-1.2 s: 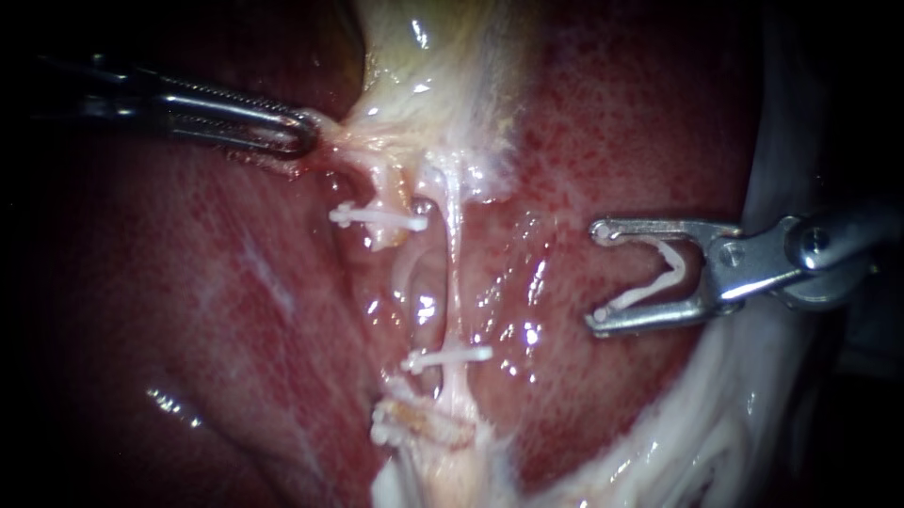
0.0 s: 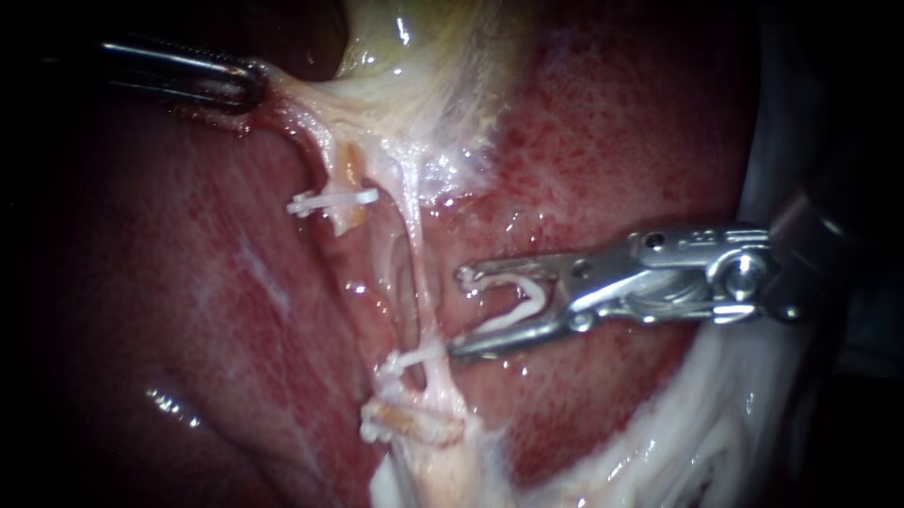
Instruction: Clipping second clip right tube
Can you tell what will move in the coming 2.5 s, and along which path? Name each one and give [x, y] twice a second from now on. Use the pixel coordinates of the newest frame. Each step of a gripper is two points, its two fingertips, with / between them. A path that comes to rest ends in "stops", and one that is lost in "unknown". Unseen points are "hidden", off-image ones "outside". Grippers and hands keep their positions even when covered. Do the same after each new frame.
white surgical clip: [506, 306] [476, 326] [446, 346] [424, 363] stops
right gripper: [458, 275]/[451, 349] [427, 298]/[425, 368] [396, 322]/[400, 387] [373, 342]/[382, 404] [378, 351]/[390, 405] [380, 363]/[386, 387]

